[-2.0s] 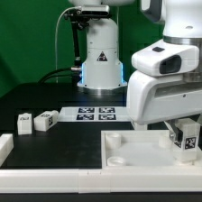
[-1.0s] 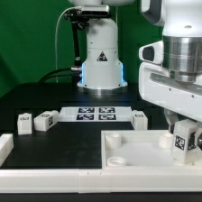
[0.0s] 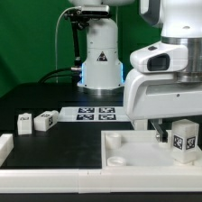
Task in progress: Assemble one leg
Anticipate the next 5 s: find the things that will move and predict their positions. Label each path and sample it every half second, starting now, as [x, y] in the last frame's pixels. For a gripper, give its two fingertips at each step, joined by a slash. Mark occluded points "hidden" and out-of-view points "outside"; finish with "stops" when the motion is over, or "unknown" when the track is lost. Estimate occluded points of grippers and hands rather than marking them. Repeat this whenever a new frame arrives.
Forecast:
gripper: [166, 140]/outside [169, 142]/[198, 135] [176, 140]/[191, 137] [175, 139]/[194, 140] [178, 137]/[193, 143] [176, 136]/[200, 144] [169, 141]/outside [172, 142]/[200, 135] [179, 140]/[192, 137] [178, 140]/[196, 140] [177, 138]/[194, 143]

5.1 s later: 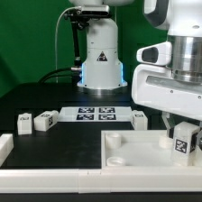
gripper: [177, 138]/[193, 143] [164, 136]/[200, 143] [166, 141]/outside [172, 142]/[200, 136] [176, 142]/[190, 137] [176, 141]/[191, 139] [178, 139]/[196, 142] [179, 137]/[195, 142] [169, 133]/outside [167, 137]/outside [171, 141]/[191, 133]

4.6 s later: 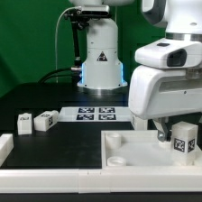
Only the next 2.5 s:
white table leg with tags: [184, 144] [185, 144] [185, 144] [186, 144] [181, 142] [164, 139]
white square tabletop: [150, 152] [150, 151] [150, 150] [150, 150] [145, 146] [131, 142]
gripper: [167, 139]/[199, 134] [173, 140]/[189, 133] [176, 139]/[186, 135] [177, 136]/[194, 136] [173, 133]/[190, 138] [160, 129]/[175, 136]

